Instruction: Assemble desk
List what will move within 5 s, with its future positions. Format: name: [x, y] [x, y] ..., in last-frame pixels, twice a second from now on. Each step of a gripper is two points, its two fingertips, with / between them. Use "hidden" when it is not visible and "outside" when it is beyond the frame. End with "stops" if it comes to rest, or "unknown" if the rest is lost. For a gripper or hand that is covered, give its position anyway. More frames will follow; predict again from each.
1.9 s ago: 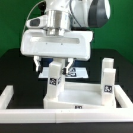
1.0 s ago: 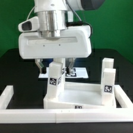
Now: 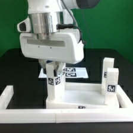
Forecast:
white desk leg: [53, 81] [58, 83] [60, 84] [60, 84] [60, 84] [61, 85] [62, 85] [62, 86] [62, 86] [61, 86] [59, 86]
white desk top with legs: [82, 96] [86, 96] stops
gripper: [48, 74]/[56, 76] [55, 75]/[56, 78] [57, 74]/[61, 79] [56, 75]/[73, 79] [50, 78]/[73, 77] [56, 77]/[66, 78] [59, 78]/[64, 81] [60, 78]/[63, 81] [55, 79]/[74, 82] [48, 82]/[72, 80] [54, 81]/[64, 81]

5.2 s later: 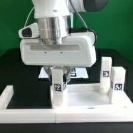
white desk leg: [59, 86] [60, 87] [61, 87] stops
gripper: [54, 81]/[64, 81] [58, 80]/[60, 83] [62, 79]/[60, 86] [57, 80]/[71, 86] [53, 81]/[76, 82] [55, 81]/[64, 83] [59, 79]/[59, 83] [58, 78]/[61, 86] [55, 81]/[71, 85] [52, 83]/[75, 84] [55, 83]/[65, 84]

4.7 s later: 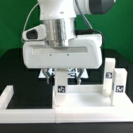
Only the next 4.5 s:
gripper: [53, 83]/[74, 84] [54, 83]/[61, 85] [57, 81]/[57, 85] [58, 82]/[65, 85] [52, 82]/[70, 85] [55, 82]/[75, 82] [58, 82]/[67, 83] [66, 82]/[67, 86] [67, 82]/[66, 86] [70, 82]/[64, 86]

